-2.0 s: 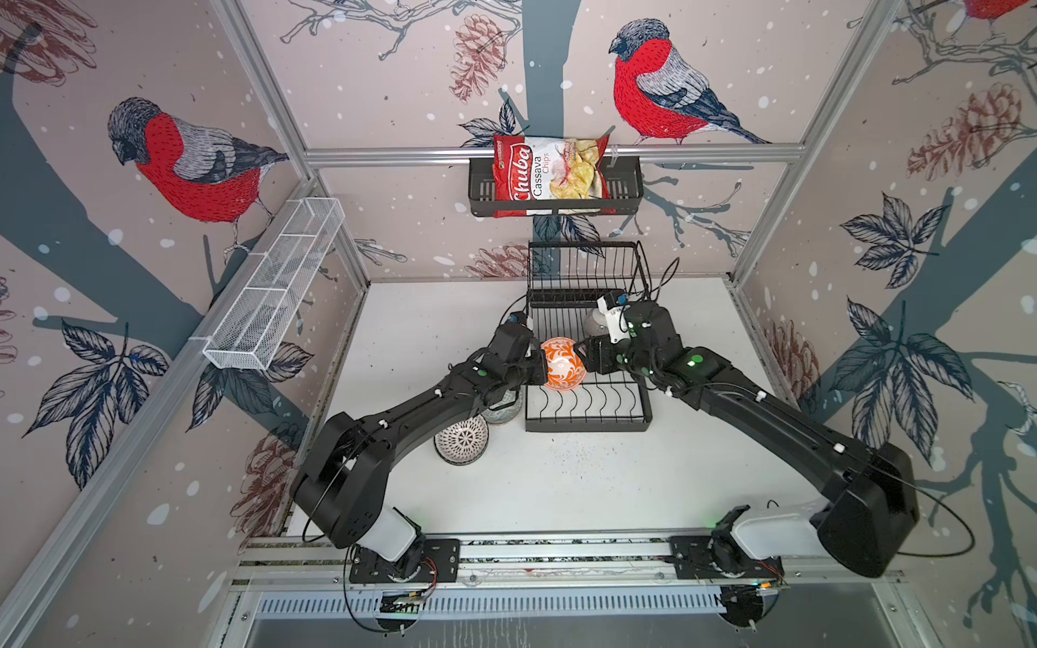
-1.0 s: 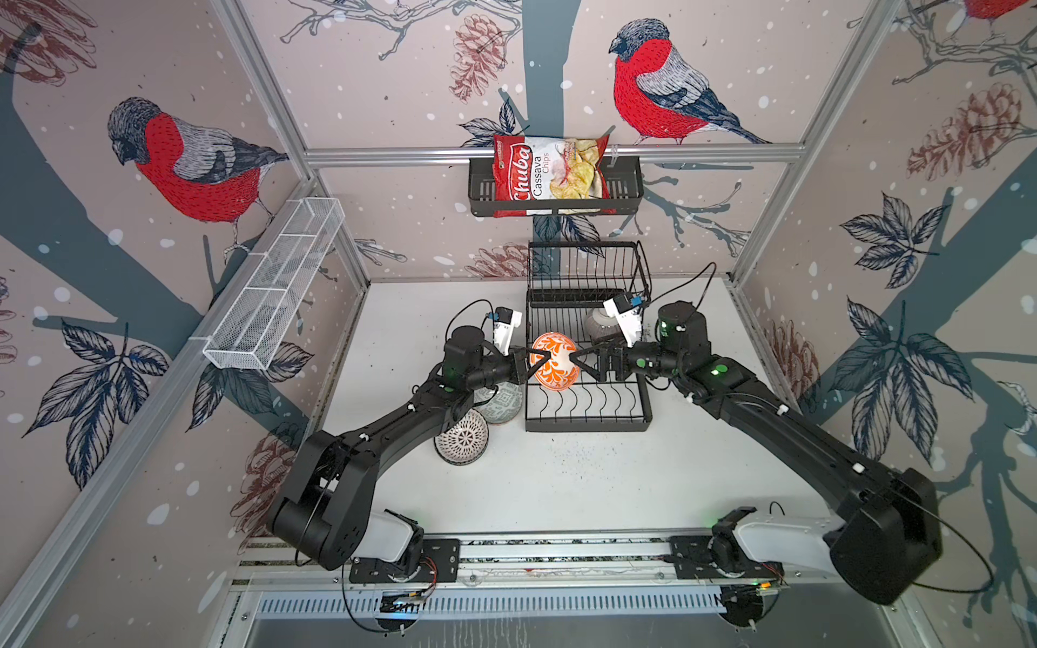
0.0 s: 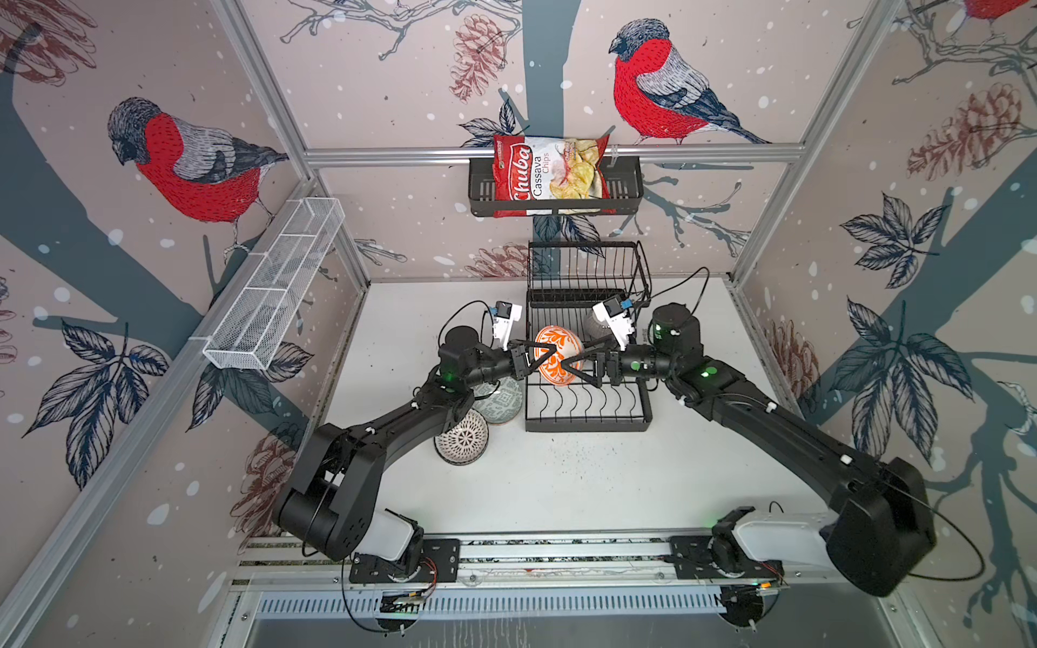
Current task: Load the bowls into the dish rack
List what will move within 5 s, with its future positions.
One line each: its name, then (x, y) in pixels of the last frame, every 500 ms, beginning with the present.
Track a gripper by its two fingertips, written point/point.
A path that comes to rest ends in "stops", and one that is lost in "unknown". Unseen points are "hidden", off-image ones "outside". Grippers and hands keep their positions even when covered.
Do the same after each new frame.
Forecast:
orange and white patterned bowl: (557, 355) (557, 355) (557, 355) (571, 356) (576, 348) hidden (564, 329) (563, 327) stops
robot's left gripper: (554, 347)/(555, 348) (552, 347)/(553, 348) (546, 346)/(557, 349) (521, 345)/(540, 345) (507, 345)/(529, 344) (498, 346)/(521, 345) (492, 349)/(516, 347) stops
robot's right gripper: (562, 364)/(575, 351) (560, 361)/(571, 352) (560, 361)/(572, 352) (567, 360)/(587, 352) (564, 359)/(589, 346) (566, 350)/(589, 333) (563, 347)/(580, 327) (563, 335)/(577, 316) (561, 328)/(573, 309) stops

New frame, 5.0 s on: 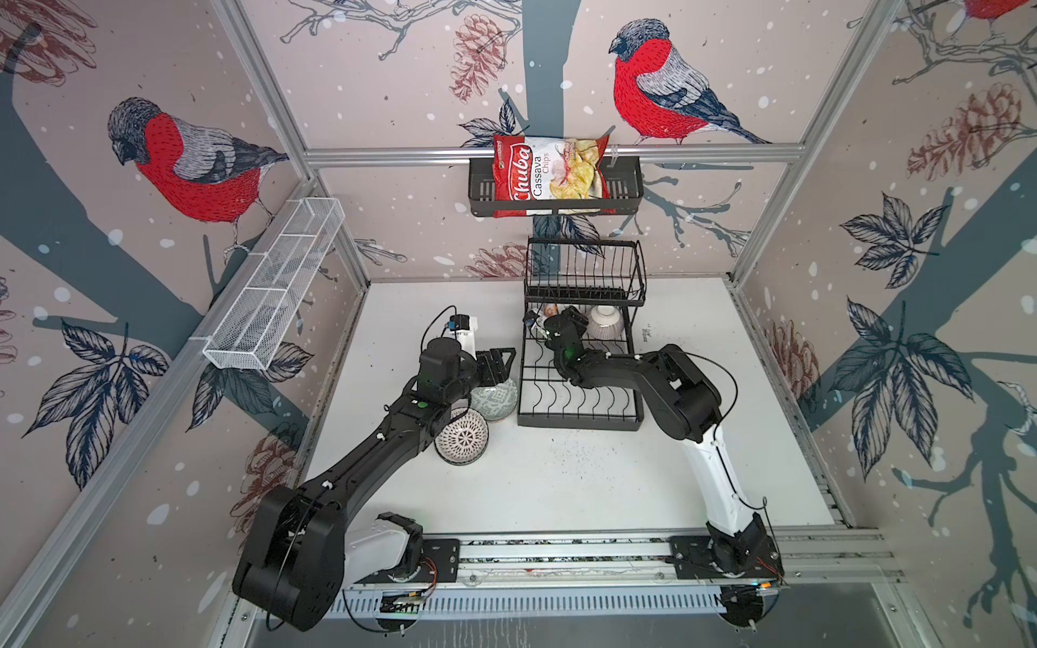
robot's left gripper: (491, 353)/(514, 351) (491, 354)/(514, 351) (492, 354)/(514, 352) (492, 355)/(514, 353) (490, 357)/(513, 355) (488, 357)/(512, 354) (487, 358)/(510, 354) (486, 357)/(509, 353) (483, 362)/(507, 356) (478, 367)/(503, 360) (474, 367)/(498, 360)
robot's right gripper: (559, 328)/(572, 308) (557, 327)/(574, 305) (558, 330)/(577, 307) (555, 333)/(576, 310) (551, 335)/(572, 312) (558, 338)/(581, 316) (565, 345)/(593, 325) (562, 342)/(595, 323) (561, 337)/(600, 322) (567, 339)/(607, 328) (560, 352)/(598, 340)

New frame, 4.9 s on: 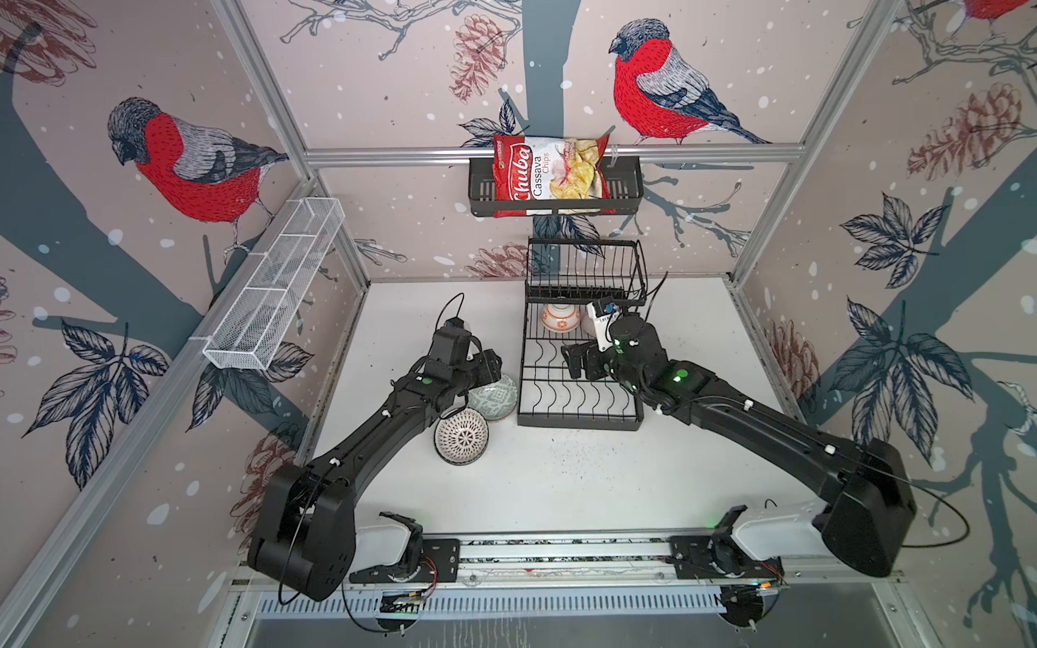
grey-green patterned bowl: (494, 395) (494, 395) (494, 395) (494, 395) (494, 395) (494, 395) (494, 395) (494, 394) (494, 386) (496, 381) (504, 363)
robot's left gripper: (476, 368)/(500, 361) (471, 371)/(493, 365) (469, 373)/(488, 369) (466, 377)/(483, 376) (461, 376)/(479, 375) (460, 380)/(480, 379) (462, 388)/(481, 388) (467, 391)/(474, 391) (471, 384)/(473, 384) (474, 377)/(476, 377) (475, 362)/(477, 362)
robot's right gripper: (562, 349)/(601, 337) (557, 356)/(594, 344) (555, 359)/(591, 347) (553, 362)/(588, 349) (551, 366)/(586, 353) stops

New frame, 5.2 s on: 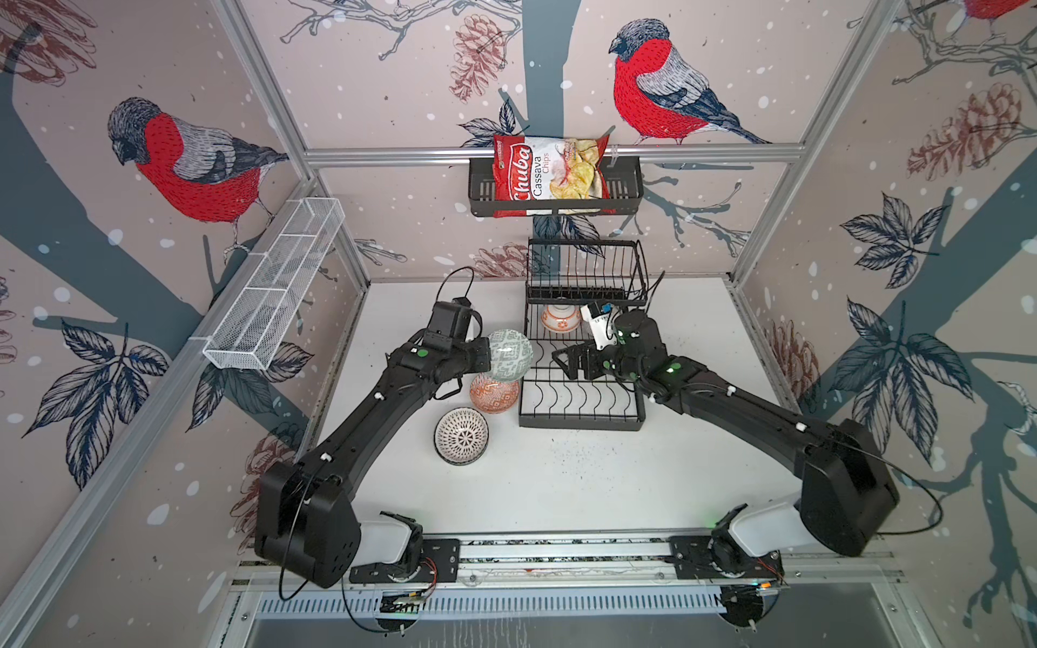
grey-green patterned bowl: (507, 355) (530, 343) (547, 337) (556, 334) (558, 333) (558, 333) (560, 334) (576, 332) (605, 327) (617, 326) (617, 325)
robot's left gripper: (482, 353)/(484, 353) (510, 343)/(511, 343) (530, 336)/(531, 336) (538, 332)/(540, 332) (542, 330)/(543, 330) (543, 328)/(544, 328) (537, 333)/(548, 333) (527, 331)/(545, 331) (521, 336)/(540, 336) (515, 340)/(534, 340) (512, 341)/(532, 341)
robot's right gripper: (553, 355)/(584, 345) (560, 348)/(584, 338) (560, 348)/(581, 338) (557, 346)/(574, 336) (557, 344)/(570, 336) (559, 340)/(570, 336) (558, 341)/(570, 338) (568, 341)/(586, 339) (594, 345)/(618, 342) (603, 348)/(629, 345) (605, 352)/(630, 348)

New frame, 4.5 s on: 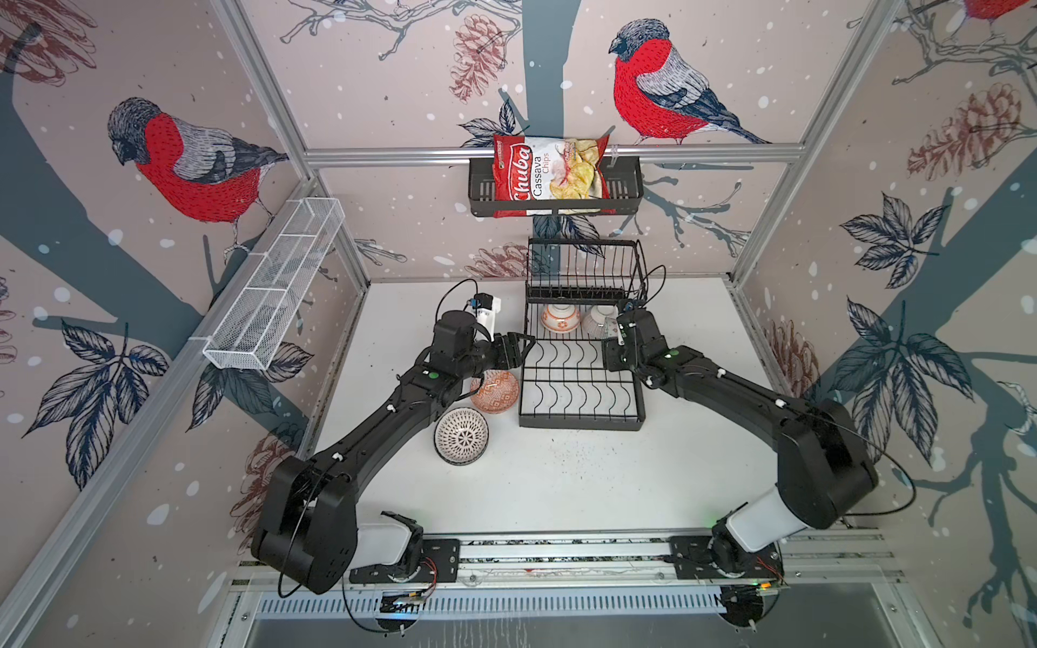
robot's left gripper: (515, 340)/(534, 339) (512, 341)/(532, 340) (511, 343)/(530, 342) (508, 346)/(527, 345) (508, 348)/(527, 347) (508, 352)/(527, 350) (508, 352)/(527, 351) (508, 352)/(527, 350) (507, 352)/(527, 350) (499, 354)/(520, 351) (482, 359)/(503, 355)
robot's right gripper: (603, 347)/(628, 344) (605, 352)/(630, 348) (597, 349)/(622, 346) (592, 349)/(616, 346) (593, 346)/(617, 343) (588, 346)/(612, 344) (586, 347)/(614, 347) (583, 348)/(617, 348) (588, 344)/(625, 345) (594, 338)/(631, 339) (581, 340)/(617, 334)

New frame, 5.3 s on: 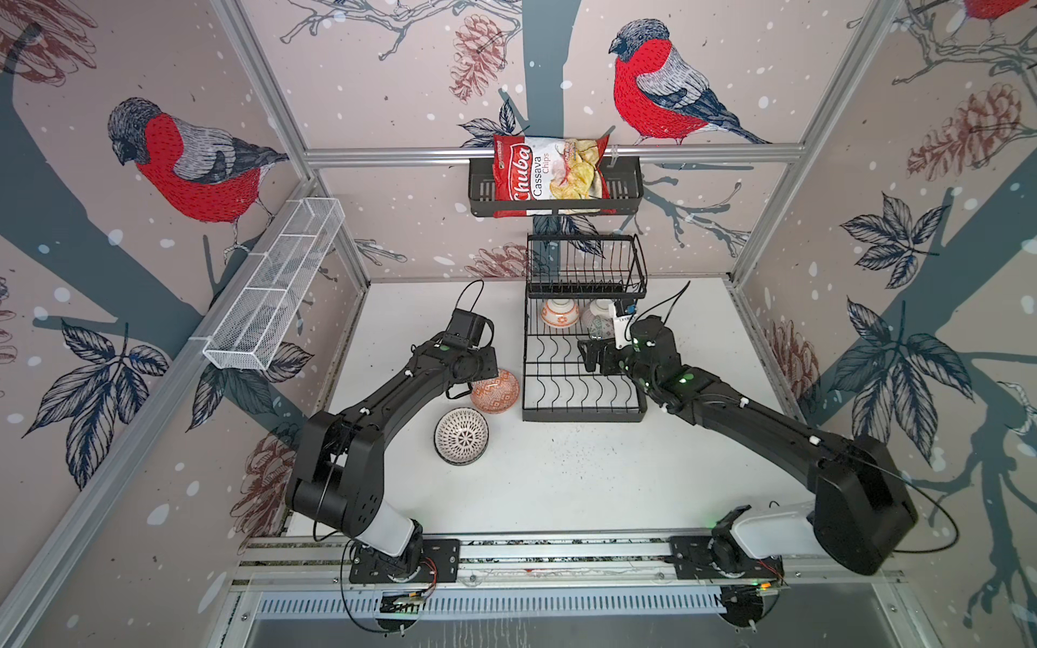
red finely patterned bowl: (494, 390) (494, 390) (494, 390) (497, 380) (499, 376) (496, 357) (506, 345) (530, 343) (540, 339) stops
robot's left gripper: (473, 368)/(494, 364) (465, 376)/(485, 374) (464, 383)/(482, 383) (472, 384)/(478, 384) (477, 377)/(480, 377) (464, 361)/(466, 361) (486, 345)/(488, 345) (517, 342)/(519, 342) (532, 336)/(534, 336) stops
robot's right gripper: (579, 343)/(614, 337) (577, 347)/(612, 340) (578, 347)/(613, 339) (575, 347)/(610, 339) (572, 350)/(606, 341) (567, 352)/(601, 343) (564, 348)/(597, 337) (556, 353)/(582, 340) (546, 354)/(567, 341) (542, 351)/(559, 340) (547, 344)/(559, 341)

